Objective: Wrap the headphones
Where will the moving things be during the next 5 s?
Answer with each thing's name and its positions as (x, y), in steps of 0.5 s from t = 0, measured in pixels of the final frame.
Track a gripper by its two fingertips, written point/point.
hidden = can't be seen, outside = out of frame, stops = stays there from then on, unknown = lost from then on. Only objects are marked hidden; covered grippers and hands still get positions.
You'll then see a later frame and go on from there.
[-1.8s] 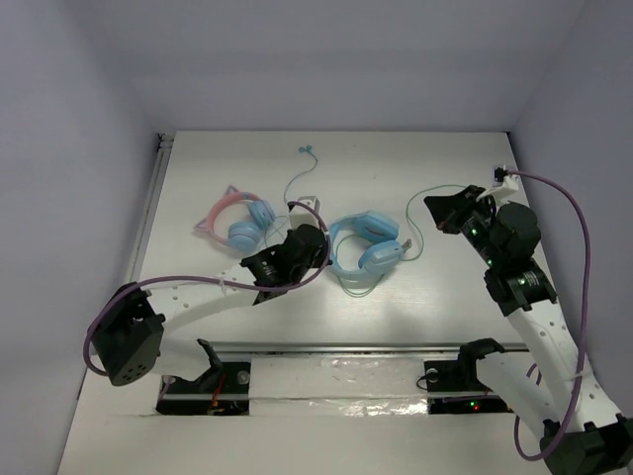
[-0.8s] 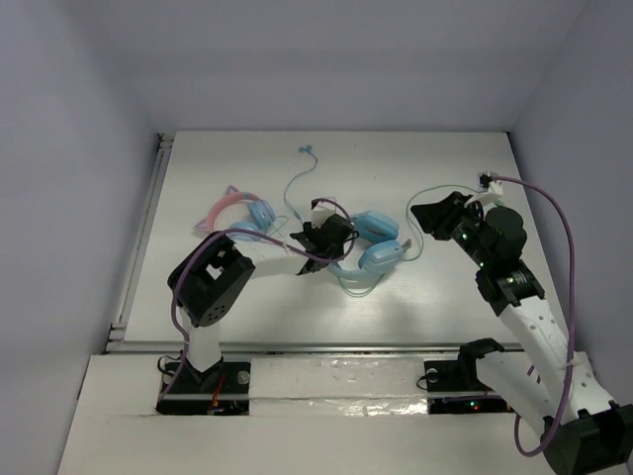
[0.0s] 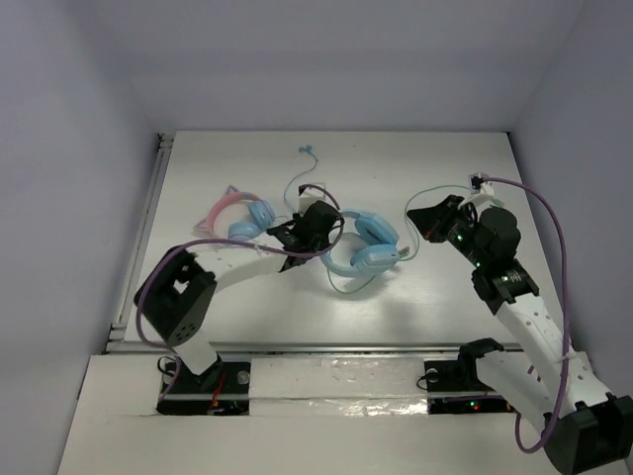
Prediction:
light blue headphones: (362, 243) (334, 207) (321, 165) (323, 143) (326, 134) (322, 130) (304, 143) (308, 169) (316, 197) (323, 224) (335, 235)
green headphone cable: (409, 237) (405, 230) (404, 218) (406, 210) (411, 205) (412, 201) (404, 201) (401, 215) (398, 232) (395, 245) (392, 247)
robot's left gripper: (317, 235)/(321, 235) (285, 202)/(290, 202) (266, 159)/(271, 158) (280, 138)/(284, 137) (283, 130)/(287, 129) (276, 116)/(280, 115) (268, 146)/(272, 143) (242, 197)/(245, 193) (263, 193)/(267, 190) (277, 222)/(282, 221) (294, 229)/(299, 229)
robot's right gripper: (406, 212)/(406, 212) (396, 196)/(402, 193) (382, 228)/(389, 220) (347, 231)/(355, 218) (337, 217)/(348, 204) (339, 216)/(348, 208) (349, 227)/(349, 227) (344, 267)/(344, 267) (319, 292)/(319, 292) (343, 247)/(343, 247) (328, 243)/(328, 243)

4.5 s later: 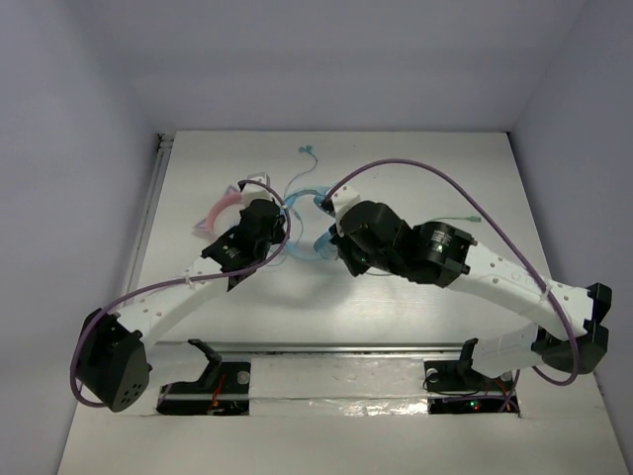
light blue headphones: (322, 224) (334, 234) (339, 231) (350, 226) (357, 242) (355, 268) (353, 294) (355, 291) (356, 282) (358, 259) (359, 227)
green headphone cable: (396, 244) (392, 247) (384, 253) (376, 260) (374, 266) (373, 274) (373, 281) (372, 274) (369, 269) (365, 257) (362, 236)
robot's left gripper: (276, 221)/(281, 221) (293, 229)/(298, 229) (309, 224)/(313, 224) (303, 202)/(307, 201) (308, 244)/(312, 244) (294, 257)/(299, 257) (318, 271)/(321, 272) (322, 259)/(326, 261) (325, 250)/(328, 252) (315, 211)/(319, 213) (307, 183)/(311, 184)
robot's right gripper: (340, 251)/(340, 251) (330, 240)/(330, 240) (308, 284)/(308, 284) (300, 301)/(300, 301) (300, 283)/(300, 283) (340, 242)/(340, 242) (351, 233)/(351, 233) (371, 216)/(371, 216) (369, 221)/(372, 219) (353, 248)/(361, 243) (336, 260)/(344, 253)

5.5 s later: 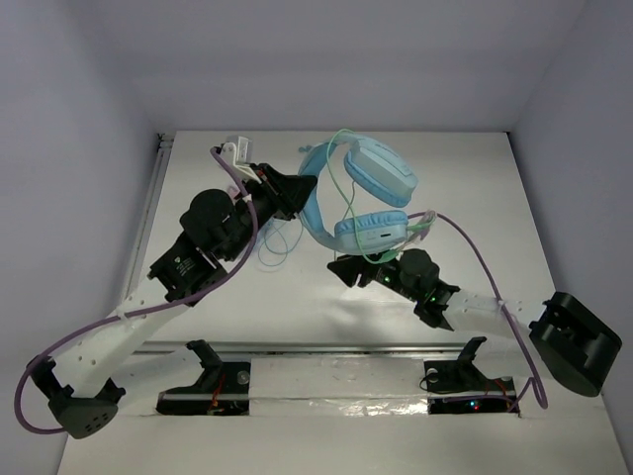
light blue headphones: (360, 193) (358, 187) (339, 167) (320, 174) (327, 247) (335, 272) (343, 291) (342, 283) (343, 275) (346, 260) (347, 243)
green headphone cable: (358, 214) (357, 207) (342, 198) (331, 207) (342, 258) (347, 276) (352, 289) (354, 283) (354, 276) (355, 262) (356, 247)
robot's left gripper: (310, 176)/(314, 176) (311, 174)/(316, 174) (285, 159)/(290, 157) (268, 172)/(273, 171) (278, 242)/(283, 241) (285, 265)/(290, 266) (300, 270)/(305, 272) (300, 254)/(306, 256) (300, 249)/(306, 251) (301, 230)/(307, 232) (297, 213)/(304, 215)
robot's right gripper: (327, 263)/(336, 258) (326, 259)/(329, 258) (315, 292)/(315, 292) (333, 314)/(333, 314) (346, 292)/(346, 292) (361, 265)/(361, 265) (374, 244)/(374, 244) (372, 230)/(372, 230) (364, 231)/(375, 227) (362, 239)/(372, 236) (350, 241)/(356, 239)

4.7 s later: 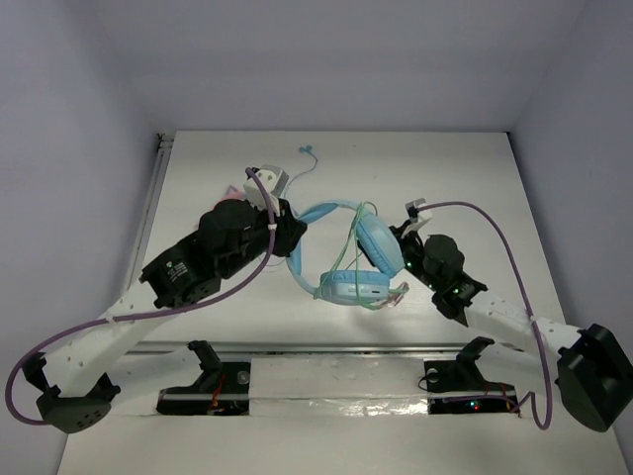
light blue headphones: (347, 253) (347, 238) (347, 230) (351, 204) (341, 186) (339, 217) (347, 227) (345, 230) (340, 234) (341, 241) (342, 242)
green headphone cable: (355, 255) (356, 242) (357, 234) (356, 209) (343, 203) (338, 224) (344, 225) (344, 226) (340, 230) (339, 238) (340, 239)
robot's left gripper: (300, 223)/(306, 225) (296, 212)/(302, 213) (295, 204)/(301, 206) (295, 186)/(301, 186) (287, 184)/(293, 182) (290, 215)/(295, 213) (303, 231)/(308, 229) (303, 235)/(308, 233) (295, 235)/(300, 234) (294, 239)/(299, 238) (295, 244)/(301, 243)
robot's right gripper: (357, 240)/(366, 236) (348, 246)/(353, 243) (346, 244)/(350, 243) (345, 248)/(345, 248) (317, 285)/(317, 285) (313, 275)/(313, 275) (322, 247)/(322, 247) (332, 237)/(332, 237) (321, 240)/(321, 240) (308, 259)/(314, 261) (303, 278)/(320, 279)

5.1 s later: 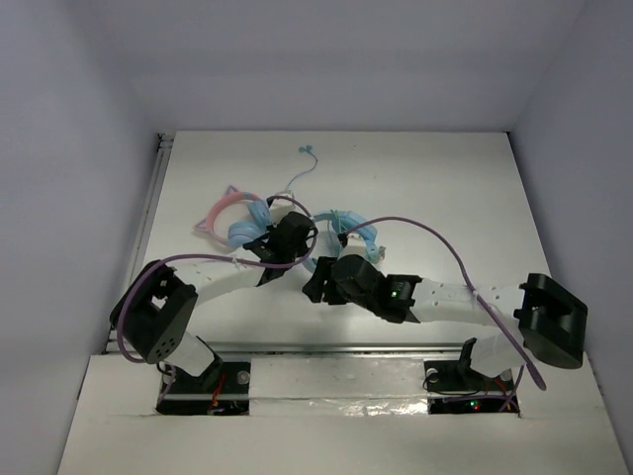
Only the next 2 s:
light blue headphones: (342, 242) (353, 241) (365, 241) stops
green headphone cable: (340, 239) (351, 239) (364, 241) stops
robot's left gripper: (296, 240)/(301, 239) (305, 238)/(310, 238) (327, 236)/(334, 235) (305, 199)/(340, 192) (252, 213)/(286, 208)
robot's right gripper: (304, 288)/(321, 288) (336, 261)/(336, 261) (397, 245)/(409, 247) (417, 230)/(445, 236) (480, 219)/(498, 230)

